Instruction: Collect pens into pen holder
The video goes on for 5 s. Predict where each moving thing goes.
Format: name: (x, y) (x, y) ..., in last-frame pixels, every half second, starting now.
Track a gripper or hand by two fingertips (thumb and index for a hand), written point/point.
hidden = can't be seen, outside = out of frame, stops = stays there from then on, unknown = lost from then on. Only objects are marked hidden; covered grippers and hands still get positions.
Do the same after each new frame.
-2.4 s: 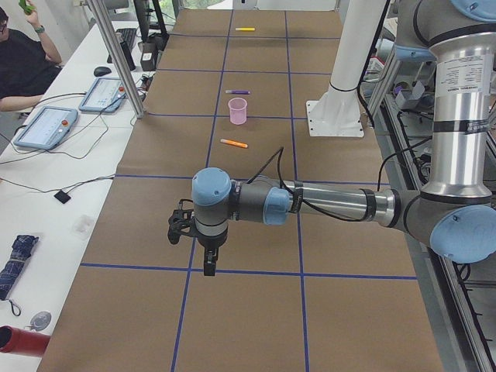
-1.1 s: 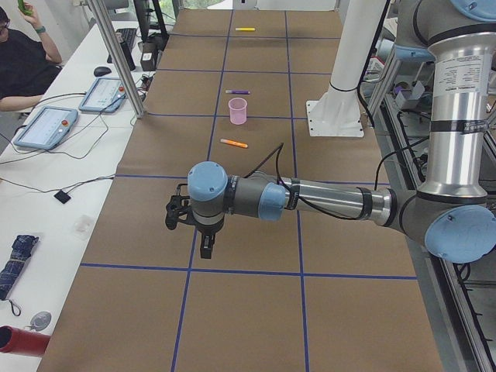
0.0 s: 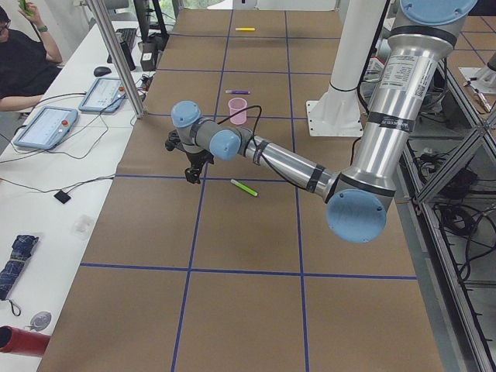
hand (with wristwatch) on the right: (28, 8)/(22, 5) (28, 8)/(22, 6) (28, 9)/(22, 7) (29, 9)/(23, 7) (30, 9)/(24, 7) (32, 9)/(26, 6) (33, 10)/(27, 7) (35, 10)/(29, 8) stops
robot's left gripper: (198, 183)/(211, 165) (202, 179)/(217, 165) (215, 179)/(229, 165) (227, 181)/(238, 166) (230, 183)/(240, 170) (230, 185)/(240, 173) (231, 186)/(240, 174) (230, 187)/(240, 175) (231, 188)/(240, 177) (234, 188)/(242, 178) (235, 187)/(241, 179)
robot's right gripper: (243, 5)/outside (243, 6)/(246, 1) (243, 6)/(245, 1) (243, 7)/(246, 2) (244, 9)/(247, 4) (245, 12)/(248, 7) (243, 14)/(246, 9) (245, 18)/(247, 12) (245, 21)/(247, 16) stops

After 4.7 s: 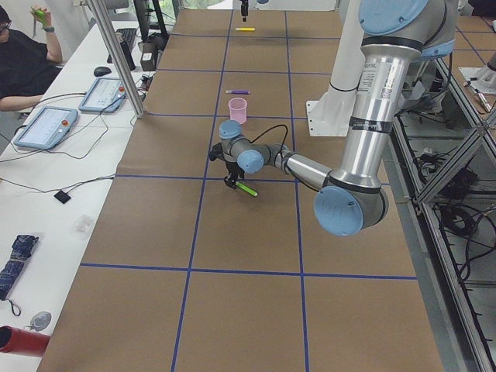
green pen: (244, 188) (244, 188) (244, 188) (244, 188) (244, 188) (244, 188) (244, 187) (243, 181) (241, 175) (239, 168) (232, 157)
robot's left gripper: (235, 188)/(242, 178) (235, 187)/(241, 180) (236, 188)/(242, 180) (237, 189)/(242, 181) (237, 188)/(242, 182) (238, 187)/(242, 182) (238, 186)/(241, 182) (239, 185)/(241, 182) (237, 180)/(239, 177) (229, 167)/(230, 164) (224, 157)/(226, 154)

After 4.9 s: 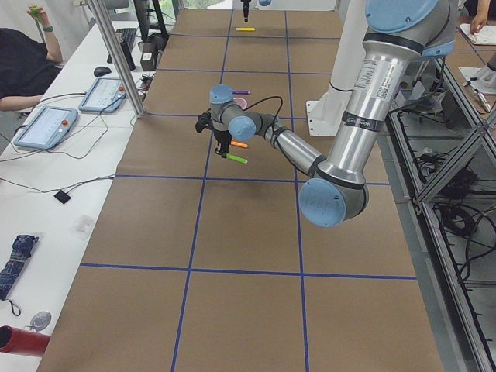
green pen: (233, 157) (230, 151) (227, 145) (224, 139) (224, 138) (223, 137) (223, 136) (221, 133) (219, 130) (218, 127) (216, 123)
robot's left gripper: (224, 158)/(226, 155) (221, 146)/(222, 143) (218, 141)/(219, 138) (217, 139)/(218, 137) (216, 139)/(217, 136) (216, 138)/(217, 135) (215, 137)/(217, 134) (213, 133)/(214, 131) (209, 125)/(210, 122) stops
robot's right gripper: (246, 23)/(247, 17) (244, 26)/(244, 20) (241, 27)/(241, 21) (241, 29)/(242, 23) (242, 32)/(243, 25) (243, 32)/(243, 27) stops

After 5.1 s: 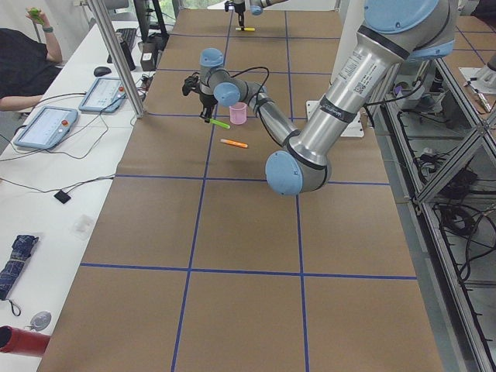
green pen: (215, 122) (215, 122) (214, 105) (213, 90) (218, 91) (223, 91) (225, 97) (229, 104) (236, 110) stops
yellow pen: (245, 29) (244, 29) (236, 26) (228, 24) (224, 23) (220, 22) (219, 21) stops
robot's left gripper: (207, 123)/(209, 120) (207, 122)/(209, 119) (205, 107)/(206, 104) (206, 88)/(206, 85) (212, 89)/(213, 86) (216, 92)/(217, 89) (220, 100)/(220, 97) (221, 102)/(222, 99) (223, 104)/(226, 90) (223, 109)/(226, 94) (220, 121)/(223, 107)
robot's right gripper: (243, 32)/(243, 30) (242, 31)/(242, 30) (234, 29)/(234, 28) (225, 26)/(225, 25) (220, 25)/(221, 24) (217, 24)/(218, 23) stops

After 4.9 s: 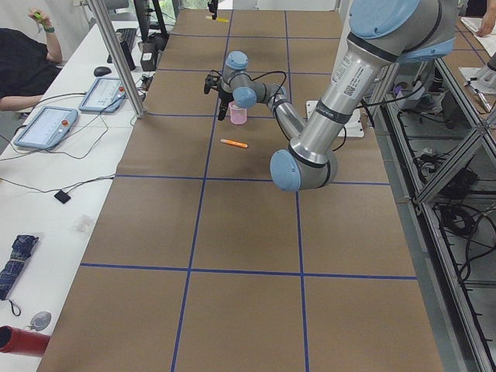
yellow pen: (217, 19) (217, 23) (218, 27) (218, 31) (219, 35) (220, 39) stops
hand (with wristwatch) on the right: (36, 15)/(29, 12) (35, 13)/(29, 10) (35, 11)/(29, 8) (35, 9)/(29, 6) (35, 9)/(29, 6) (36, 11)/(30, 8) (37, 17)/(30, 15) (41, 19)/(34, 17) (44, 20)/(37, 17) (44, 16)/(38, 14) (45, 13)/(39, 11)
robot's left gripper: (220, 120)/(223, 106) (220, 131)/(223, 118) (220, 139)/(223, 127) (222, 143)/(226, 132) (225, 144)/(228, 133) (226, 144)/(229, 134) (227, 146)/(230, 137) (228, 148)/(230, 139) stops
robot's right gripper: (214, 21)/(215, 20) (216, 28)/(216, 27) (215, 33)/(216, 32) (215, 34)/(216, 33) (217, 37)/(217, 36) (217, 41)/(218, 41) stops

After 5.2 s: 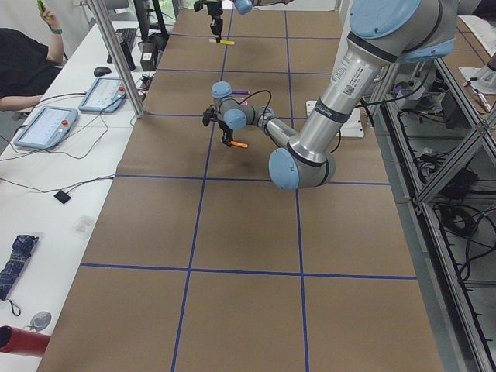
orange pen: (234, 143) (233, 140) (231, 136) (226, 131) (218, 124) (210, 118) (209, 119) (208, 121) (208, 121) (208, 118) (208, 116)
yellow pen: (222, 42) (222, 41) (222, 41) (222, 48) (223, 64) (225, 79) hidden hidden hidden hidden hidden
hand (with wristwatch) on the right: (45, 12)/(40, 9) (52, 14)/(46, 13) (58, 17)/(53, 17) (62, 20)/(57, 20) (63, 24)/(58, 25) (64, 31)/(58, 31) (55, 57)/(48, 58) (48, 79)/(40, 81) (48, 83)/(41, 86) stops
hand on the left: outside outside outside outside outside outside outside (38, 75)/(44, 81) (38, 57)/(46, 61) (42, 54)/(51, 58) (45, 52)/(53, 56)
robot's left gripper: (230, 146)/(231, 141) (230, 145)/(231, 142) (230, 141)/(230, 138) (219, 132)/(220, 130) (209, 125)/(209, 122) (205, 120)/(206, 117) (203, 122)/(204, 119) (203, 123)/(204, 120) (204, 124)/(204, 121) (204, 124)/(205, 121) (202, 109)/(203, 106)
robot's right gripper: (219, 44)/(220, 43) (219, 43)/(220, 43) (219, 43)/(220, 42) (216, 42)/(217, 42) (214, 60)/(215, 59) (221, 79)/(221, 78) (229, 89)/(229, 88) (232, 93)/(232, 92) (235, 97)/(235, 95) (234, 98)/(235, 91) (225, 87)/(227, 79)

